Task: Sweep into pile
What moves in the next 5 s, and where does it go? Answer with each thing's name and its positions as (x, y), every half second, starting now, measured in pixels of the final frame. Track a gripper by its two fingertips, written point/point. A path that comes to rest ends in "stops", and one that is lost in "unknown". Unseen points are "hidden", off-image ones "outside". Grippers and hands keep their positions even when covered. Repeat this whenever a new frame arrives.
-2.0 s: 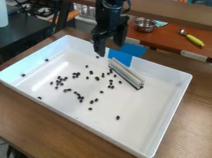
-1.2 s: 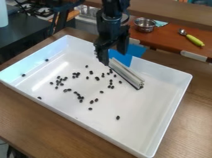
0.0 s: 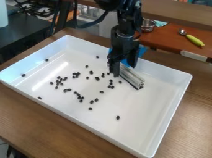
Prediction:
silver metal bar sweeper: (126, 74) (126, 74) (120, 75) (106, 79) (88, 82) (68, 85) (42, 91) (78, 87) (112, 87) (123, 100) (122, 105)
black beans: (83, 84) (83, 84) (82, 84) (79, 85) (72, 88) (63, 91) (47, 96) stops
black robot gripper: (117, 76)/(133, 67) (121, 75)/(130, 69) (115, 77)/(123, 70) (99, 82)/(108, 74) (80, 85)/(90, 77) (60, 88)/(70, 80) (35, 95)/(46, 87) (71, 89)/(80, 81) (105, 88)/(115, 81) (116, 98)/(128, 94) (115, 104)/(127, 100)

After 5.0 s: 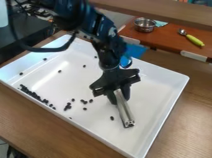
silver metal bar sweeper: (122, 105) (99, 105) (77, 99) (73, 88) (84, 60) (93, 45) (98, 46) (101, 51) (100, 55) (93, 60) (70, 71)
black beans: (49, 95) (48, 94) (46, 94) (42, 91) stops
black robot gripper: (115, 104)/(127, 100) (92, 105)/(105, 101) (72, 101)/(83, 96) (68, 91)/(79, 85) (80, 64)/(90, 58) (88, 49)/(96, 42) (94, 49)/(100, 43) (97, 53)/(103, 47) (95, 57)/(101, 51) (88, 62)/(95, 56) (64, 73)/(71, 67)

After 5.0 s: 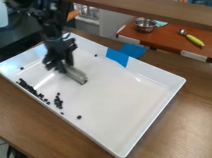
silver metal bar sweeper: (70, 71) (42, 77) (49, 71) (77, 58) (102, 53) (102, 53) (101, 56) (93, 62) (61, 78) (80, 82) (98, 86)
black robot gripper: (64, 73)/(71, 67) (37, 81)/(44, 73) (44, 74)/(51, 67) (72, 60)/(79, 53) (98, 55)/(103, 48) (98, 55)/(104, 48) (97, 58)/(103, 51) (88, 64)/(94, 57) (56, 79)/(63, 72) (74, 83)/(82, 76) (93, 87)/(101, 80)

